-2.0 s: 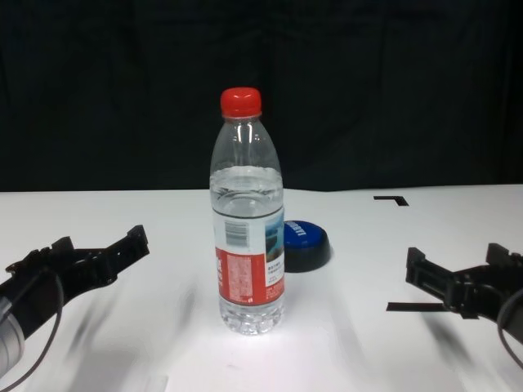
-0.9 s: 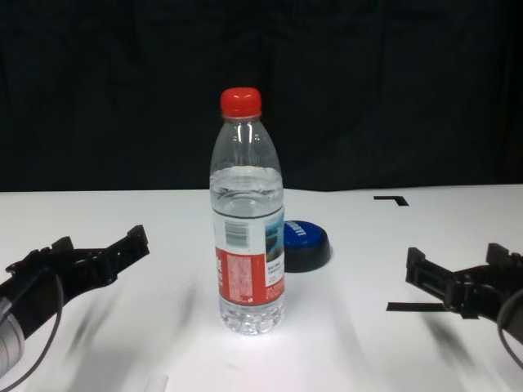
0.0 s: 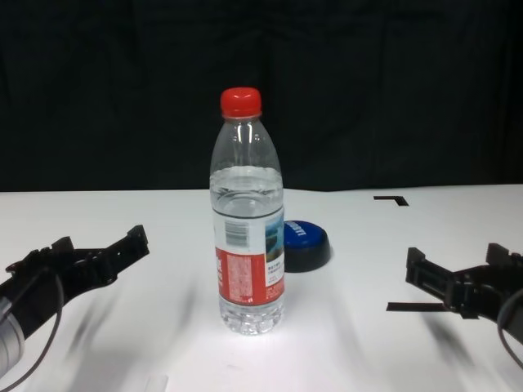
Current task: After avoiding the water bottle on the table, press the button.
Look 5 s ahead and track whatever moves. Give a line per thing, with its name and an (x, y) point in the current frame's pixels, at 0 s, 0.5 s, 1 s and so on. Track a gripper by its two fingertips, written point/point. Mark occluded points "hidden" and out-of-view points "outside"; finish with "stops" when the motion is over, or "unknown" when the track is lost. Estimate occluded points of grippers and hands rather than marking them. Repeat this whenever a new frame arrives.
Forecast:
robot's left gripper: (45, 219)/(119, 226) (45, 219)/(119, 225) (40, 207)/(115, 217) (32, 184)/(111, 200) (22, 172)/(105, 191) (23, 175)/(108, 194) (45, 183)/(128, 204) (76, 189)/(155, 214) (105, 191)/(180, 219) (123, 192)/(196, 221) (130, 190)/(202, 219)

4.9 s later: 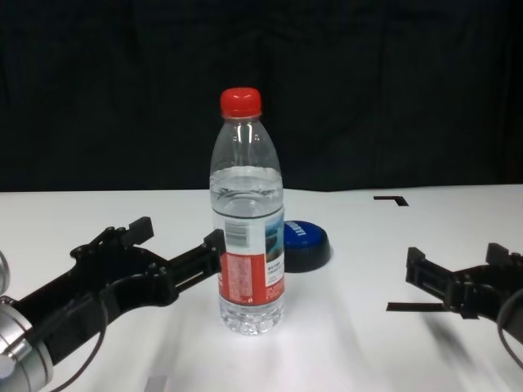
robot's left gripper: (129, 191)/(201, 220) (135, 187)/(205, 216) (143, 183)/(211, 212) (151, 180)/(219, 209) (159, 178)/(225, 206) (164, 175)/(230, 204) (162, 174)/(228, 202) (148, 173)/(216, 201) (121, 173)/(193, 200) (98, 176)/(173, 202) (75, 179)/(153, 204)

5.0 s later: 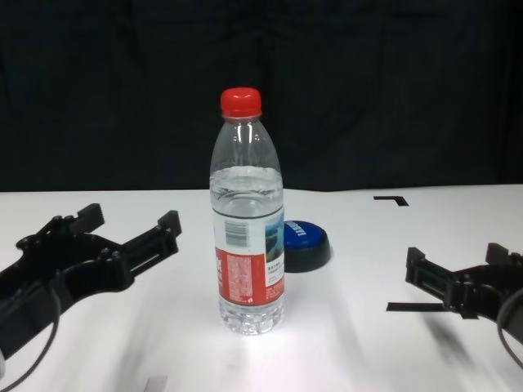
robot's left gripper: (75, 179)/(153, 204) (49, 181)/(131, 205) (26, 184)/(111, 207) (9, 188)/(97, 209) (0, 195)/(90, 216) outside/(88, 225) outside/(85, 232) outside/(83, 234) outside/(81, 228) outside/(85, 218) (4, 190)/(88, 212)

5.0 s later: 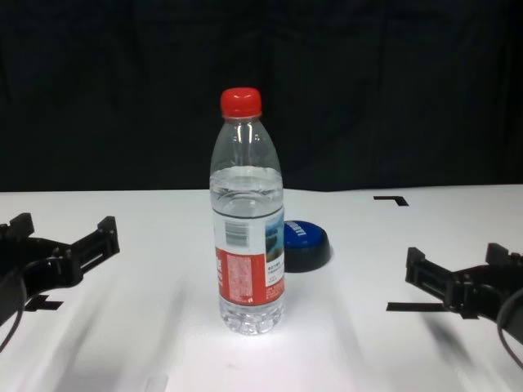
robot's left gripper: (4, 190)/(88, 212) (10, 186)/(92, 207) (19, 183)/(99, 205) (31, 180)/(108, 201) (43, 174)/(117, 196) (49, 170)/(122, 191) (55, 166)/(127, 188) (62, 161)/(132, 184) (70, 156)/(138, 180) (78, 153)/(144, 176) (85, 151)/(151, 175)

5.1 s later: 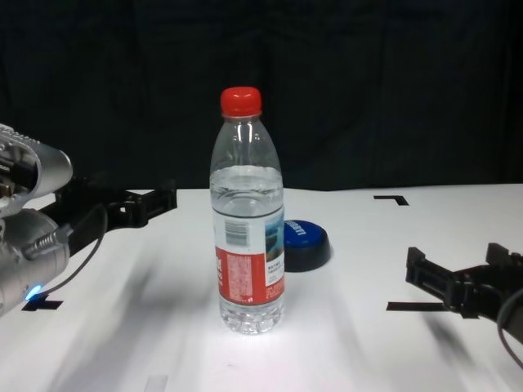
robot's left gripper: (87, 150)/(152, 174) (98, 147)/(161, 172) (106, 147)/(168, 173) (112, 151)/(173, 177) (119, 153)/(179, 179) (126, 153)/(184, 179) (131, 150)/(188, 177) (141, 147)/(196, 175) (150, 146)/(204, 173) (154, 143)/(207, 171) (162, 140)/(215, 168)

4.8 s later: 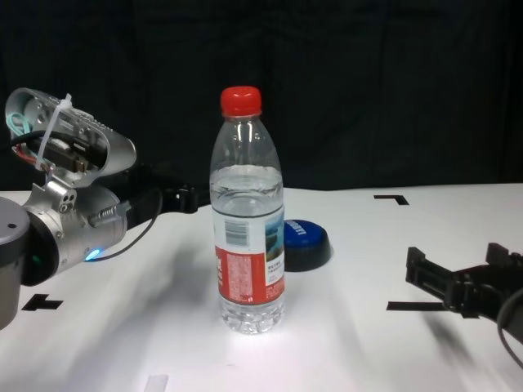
robot's left gripper: (158, 141)/(211, 169) (169, 140)/(221, 167) (179, 140)/(231, 168) (182, 141)/(234, 168) (170, 139)/(222, 166) (148, 136)/(201, 163) (129, 134)/(184, 160) (110, 135)/(168, 161) (91, 135)/(152, 160) (72, 135)/(136, 160) (55, 138)/(121, 162)

